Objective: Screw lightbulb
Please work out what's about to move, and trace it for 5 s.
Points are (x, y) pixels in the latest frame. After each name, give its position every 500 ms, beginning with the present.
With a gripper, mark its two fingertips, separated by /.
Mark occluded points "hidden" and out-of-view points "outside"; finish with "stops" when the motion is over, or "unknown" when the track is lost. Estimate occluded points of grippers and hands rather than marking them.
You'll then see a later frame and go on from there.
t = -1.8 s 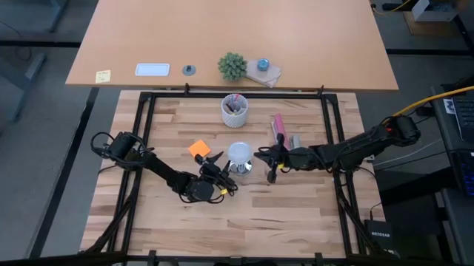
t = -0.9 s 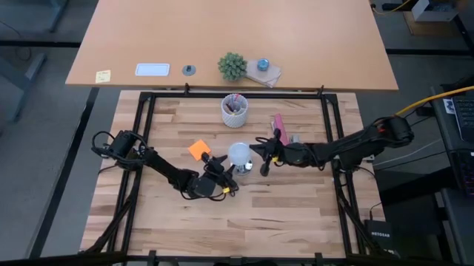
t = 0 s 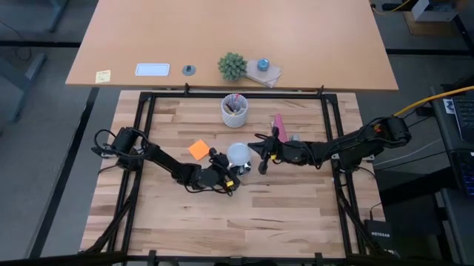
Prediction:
robot's right gripper: (248, 148)/(248, 148) (248, 147)/(248, 147) (254, 149)/(254, 149) (254, 155)/(255, 155) (251, 161)/(251, 161) (244, 167)/(244, 167) (242, 167)/(242, 167) (242, 169)/(242, 169) (245, 164)/(245, 164) stops

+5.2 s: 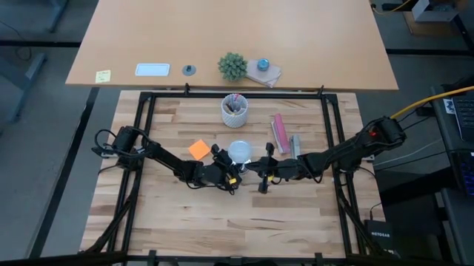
white light bulb: (240, 152) (240, 149) (240, 149) (241, 148) (243, 149) (243, 149) (243, 149) (243, 149) (243, 146) stops
chrome lamp base: (239, 164) (240, 163) (241, 163) (243, 161) (243, 161) (243, 161) (243, 161) (243, 161) (242, 160) (245, 157) (244, 156)
bundled black power cord: (226, 183) (227, 183) (229, 183) (235, 184) (237, 184) (238, 184) (238, 184) (238, 184) (239, 183) (250, 180) (251, 178)
robot's right gripper: (245, 165)/(245, 165) (248, 158)/(248, 158) (250, 156)/(250, 156) (252, 152)/(252, 152) (255, 148)/(255, 148) (258, 146)/(258, 146) (259, 164)/(259, 164) (250, 161)/(250, 160) (252, 154)/(252, 154) (253, 144)/(253, 144) (251, 144)/(251, 144)

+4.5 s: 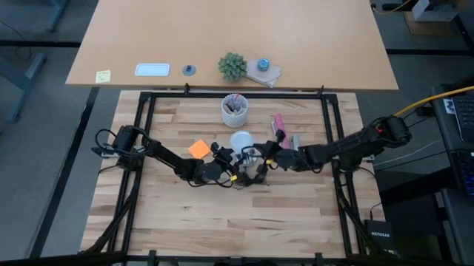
robot's left gripper: (239, 149)/(245, 157) (239, 148)/(246, 156) (239, 147)/(245, 155) (234, 152)/(241, 159) (223, 139)/(232, 145) (225, 139)/(233, 145) (222, 135)/(231, 140) (226, 133)/(234, 139) (227, 136)/(235, 143) (228, 140)/(236, 147) (231, 142)/(239, 149)
robot's right gripper: (253, 144)/(253, 144) (251, 144)/(251, 144) (255, 149)/(255, 148) (260, 152)/(260, 152) (258, 148)/(258, 148) (258, 146)/(258, 146) (257, 147)/(257, 147) (256, 143)/(256, 143) (257, 138)/(257, 138) (255, 139)/(255, 138) (249, 144)/(249, 144)

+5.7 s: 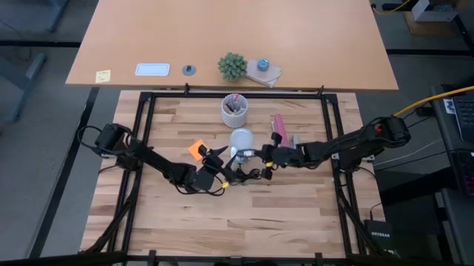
robot's left gripper: (229, 146)/(236, 154) (220, 139)/(229, 144) (221, 133)/(230, 138) (223, 135)/(232, 140) (227, 141)/(235, 147) (230, 141)/(238, 148) (229, 142)/(237, 148) (224, 141)/(232, 148) (224, 149)/(232, 155) (218, 142)/(227, 147) (214, 133)/(224, 138)
robot's right gripper: (254, 153)/(254, 153) (256, 148)/(256, 148) (254, 142)/(254, 142) (254, 141)/(254, 141) (254, 139)/(254, 139) (250, 138)/(250, 138) (251, 137)/(251, 137) (250, 140)/(250, 140) (251, 140)/(251, 140) (249, 150)/(249, 150) (249, 149)/(249, 149)

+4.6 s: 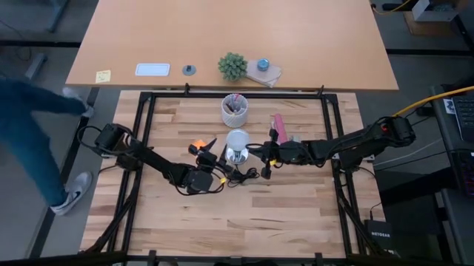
robot's left gripper: (217, 139)/(227, 144) (216, 132)/(225, 137) (218, 134)/(227, 139) (226, 140)/(234, 147) (229, 142)/(237, 149) (227, 144)/(235, 151) (226, 143)/(234, 149) (222, 134)/(230, 140) (221, 126)/(230, 131) stops
robot's right gripper: (249, 151)/(249, 151) (249, 148)/(249, 148) (248, 144)/(248, 143) (248, 142)/(248, 142) (249, 141)/(249, 141) (251, 150)/(251, 150) (253, 150)/(253, 149) (252, 147)/(252, 147) (250, 142)/(250, 142) stops

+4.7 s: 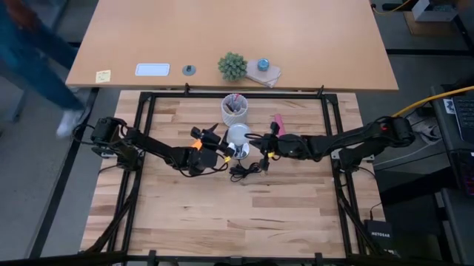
robot's left gripper: (219, 124)/(228, 129) (220, 127)/(229, 133) (225, 135)/(233, 141) (228, 136)/(236, 142) (225, 128)/(234, 135) (221, 120)/(230, 125) (223, 123)/(231, 128) (225, 129)/(233, 135) (230, 131)/(238, 137) stops
robot's right gripper: (249, 142)/(249, 142) (250, 140)/(250, 140) (251, 134)/(251, 134) (252, 132)/(252, 132) (255, 138)/(255, 137) (251, 144)/(251, 144) (251, 137)/(251, 137) (251, 134)/(251, 134) (251, 129)/(251, 129) (250, 129)/(250, 129) (246, 135)/(246, 135)

